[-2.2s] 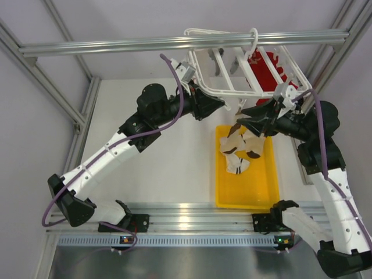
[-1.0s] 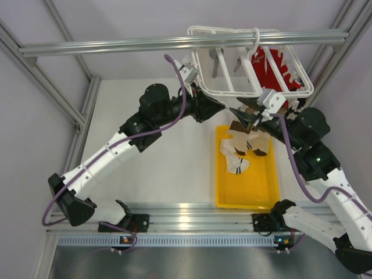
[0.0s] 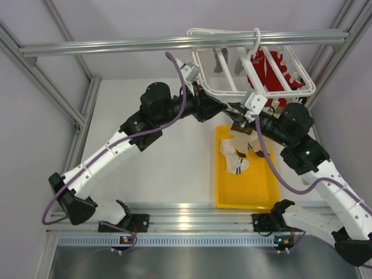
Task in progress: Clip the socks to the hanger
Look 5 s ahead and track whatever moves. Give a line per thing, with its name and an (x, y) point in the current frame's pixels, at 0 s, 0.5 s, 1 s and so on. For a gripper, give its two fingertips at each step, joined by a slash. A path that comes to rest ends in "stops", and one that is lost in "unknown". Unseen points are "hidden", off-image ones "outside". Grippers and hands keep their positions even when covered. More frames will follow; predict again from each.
robot's left gripper: (224, 104)/(227, 106) (223, 102)/(228, 104) (220, 98)/(228, 101) (221, 95)/(228, 98) (222, 98)/(230, 101) (225, 99)/(230, 101) (224, 98)/(228, 99) (225, 100)/(228, 102) (224, 105)/(227, 107) (224, 105)/(227, 107) (222, 102)/(228, 105)
robot's right gripper: (223, 109)/(226, 104) (224, 108)/(226, 104) (224, 108)/(226, 105) (225, 107)/(227, 104) (225, 107)/(228, 103) (226, 107)/(228, 103) (226, 132)/(237, 113) (227, 133)/(235, 121) (225, 115)/(233, 103) (225, 110)/(226, 108) (225, 108)/(227, 106)

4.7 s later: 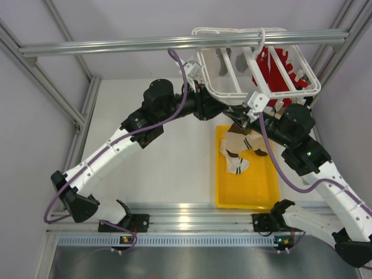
white sock with black stripes: (236, 163) (236, 163) (236, 163) (236, 163) (236, 163) (236, 163) (238, 163) (240, 166) (236, 166) (232, 171) (241, 176)
robot's right gripper: (225, 109)/(227, 107) (226, 108)/(227, 106) (225, 125)/(237, 108) (232, 168)/(236, 157) (244, 170)/(247, 162) (246, 171)/(247, 162) (247, 162)/(247, 161) (243, 159)/(243, 158) (240, 155)/(240, 154) (236, 166)/(236, 165) (250, 171)/(250, 171)

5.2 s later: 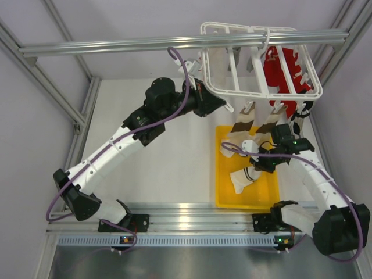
white sock with black stripes: (245, 177) (245, 167) (241, 165) (242, 180) (245, 188) (244, 187) (243, 185) (242, 170) (241, 156) (240, 142) (238, 132)
robot's right gripper: (255, 170)/(255, 169) (248, 153)/(248, 153) (246, 162)/(246, 161) (258, 179)/(254, 174) (243, 178)/(242, 166) (235, 183)/(236, 172) (232, 180)/(233, 174) (234, 168)/(234, 167) (242, 145)/(243, 145) (241, 130)/(242, 129) (242, 118)/(243, 118)

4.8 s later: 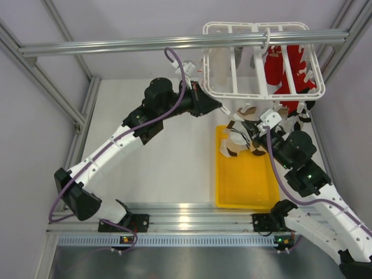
white sock with black stripes: (239, 133) (237, 131) (235, 129) (232, 127) (232, 125) (233, 125) (234, 124) (236, 125) (237, 128) (235, 130) (228, 128)
robot's left gripper: (220, 104)/(220, 104) (221, 104)/(221, 104) (222, 105)/(222, 105) (222, 105)/(222, 105) (222, 105)/(222, 105) (222, 105)/(223, 105) (218, 104)/(225, 104) (212, 103)/(221, 105) (206, 109)/(214, 112) (203, 95)/(210, 103) (209, 88)/(215, 96)
robot's right gripper: (242, 121)/(243, 120) (239, 119)/(240, 118) (236, 119)/(237, 119) (234, 117)/(234, 116) (233, 113)/(234, 113) (233, 113)/(234, 112) (235, 113)/(236, 112) (238, 115)/(239, 114) (243, 119)/(244, 118) (243, 124)/(250, 118) (234, 133)/(252, 114)

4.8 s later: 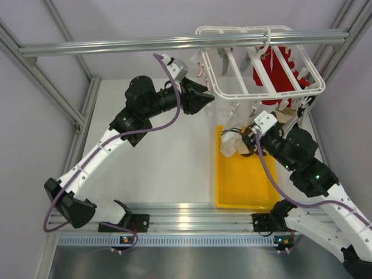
white plastic clip hanger: (259, 62) (261, 62) (262, 62) (263, 63) (265, 63) (267, 64) (267, 64) (265, 63) stops
white sock with black stripes: (231, 131) (222, 124) (233, 124) (235, 116) (237, 116) (240, 119) (238, 117) (233, 124) (234, 124) (235, 125) (238, 124)
robot's left gripper: (207, 88)/(214, 96) (213, 90)/(215, 93) (214, 91)/(214, 91) (216, 92)/(216, 93) (216, 92)/(216, 92) (214, 93)/(215, 93) (216, 94)/(216, 94) (216, 95)/(216, 95) (209, 99)/(217, 104) (212, 97)/(221, 105) (215, 95)/(225, 103)
robot's right gripper: (240, 131)/(255, 117) (223, 139)/(233, 122) (218, 116)/(229, 105) (220, 110)/(234, 101) (218, 109)/(230, 100) (215, 107)/(224, 99) (216, 105)/(222, 100) (218, 102)/(219, 101) (219, 100)/(220, 99) (220, 101)/(221, 99) (222, 99)/(224, 98)

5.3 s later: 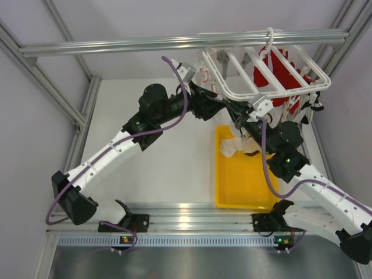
white sock with black stripes: (239, 124) (241, 130) (240, 130) (240, 128) (244, 125) (243, 124) (235, 124) (232, 121) (235, 123) (235, 128) (229, 132)
white sock with black stripes: (235, 145) (235, 145) (235, 145) (235, 145) (235, 145) (235, 145) (235, 145) (235, 145) (236, 149) (237, 161) (235, 176)
robot's left gripper: (216, 94)/(226, 102) (218, 89)/(227, 98) (218, 89)/(228, 96) (224, 93)/(224, 93) stops
robot's right gripper: (224, 99)/(225, 98) (222, 102)/(223, 101) (222, 102)/(223, 101) (222, 102)/(224, 101) (212, 133)/(229, 112) (228, 165)/(232, 154) (230, 159)/(232, 149) (226, 154)/(228, 143) (227, 151)/(228, 141) (230, 152)/(230, 152) (228, 178)/(227, 178)

